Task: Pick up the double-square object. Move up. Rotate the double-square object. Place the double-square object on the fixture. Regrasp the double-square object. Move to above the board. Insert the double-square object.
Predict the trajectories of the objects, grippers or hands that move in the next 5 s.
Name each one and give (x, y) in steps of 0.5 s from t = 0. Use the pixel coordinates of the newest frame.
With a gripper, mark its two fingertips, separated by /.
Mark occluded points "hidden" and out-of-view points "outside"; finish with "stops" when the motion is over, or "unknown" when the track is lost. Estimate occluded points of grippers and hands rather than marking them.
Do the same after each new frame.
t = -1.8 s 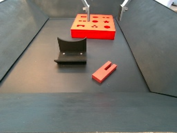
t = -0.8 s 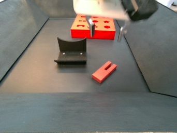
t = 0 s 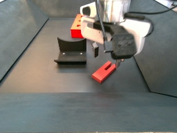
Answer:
red double-square peg: (104, 72) (104, 72) (104, 72) (105, 73) (105, 74) (107, 63) (108, 52) (109, 47) (108, 46) (108, 45) (108, 44)
gripper: (97, 56)/(116, 65) (96, 63)/(114, 72) (102, 66)/(113, 72) (103, 68)/(112, 72) (104, 68)/(112, 72) (105, 62)/(113, 66) (107, 50)/(116, 53) (109, 43)/(117, 47) (110, 42)/(116, 47) (111, 42)/(114, 48) (113, 43)/(112, 47)

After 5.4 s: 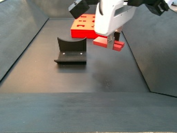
red double-square peg: (108, 44) (110, 44) (111, 43) (113, 43) (113, 48) (111, 55) (110, 60) stops
gripper: (115, 43)/(110, 47) (116, 43)/(109, 46) (117, 44)/(108, 46) (118, 45)/(107, 45) (117, 50)/(107, 50) (116, 58)/(106, 58) (118, 63)/(101, 63) (120, 57)/(100, 57) (123, 46)/(101, 46) (123, 43)/(103, 46) (120, 42)/(105, 49)

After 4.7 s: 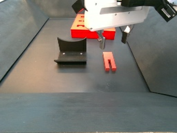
gripper: (122, 43)/(103, 48) (119, 42)/(106, 50) (116, 40)/(110, 51) (112, 40)/(115, 51) (108, 40)/(119, 51) (105, 41)/(122, 50) (103, 42)/(124, 49) (102, 44)/(125, 47) (101, 45)/(125, 46) (101, 54)/(123, 54) (100, 61)/(121, 61)

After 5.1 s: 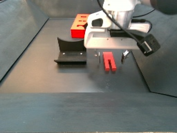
red double-square peg: (109, 61) (110, 60) (111, 51) (113, 40) (116, 27) (114, 16) (104, 10) (94, 6) (87, 10) (81, 12) (75, 12)
gripper: (100, 62)/(121, 62) (105, 63)/(114, 63) (106, 55)/(116, 55) (107, 44)/(117, 45) (110, 30)/(121, 30) (106, 17)/(118, 17) (96, 11)/(107, 11) (88, 10)/(99, 10) (81, 13)/(91, 13) (75, 18)/(87, 17) (70, 17)/(81, 17)

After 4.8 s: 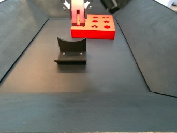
red double-square peg: (78, 11) (71, 12) (72, 28) (72, 42) (72, 47) stops
gripper: (72, 17)/(84, 17) (66, 17)/(77, 17) (67, 30)/(77, 29) (68, 43)/(77, 43) (67, 53)/(76, 53) (60, 47)/(80, 47) (57, 33)/(80, 34) (56, 14)/(80, 14) (58, 4)/(81, 3) (58, 6)/(81, 3) (58, 6)/(81, 4)

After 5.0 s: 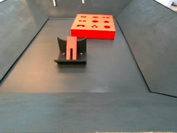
red double-square peg: (72, 48) (72, 48) (72, 48) (72, 48) (72, 48) (72, 48) (72, 45) (70, 28) (67, 8) (64, 0) hidden
gripper: (58, 6)/(81, 4) (58, 4)/(82, 3) (57, 3)/(82, 2) (60, 15)/(84, 13) (63, 32)/(84, 29) (64, 44)/(84, 42) (68, 43)/(77, 42) (65, 25)/(75, 24) (62, 5)/(72, 3) outside outside

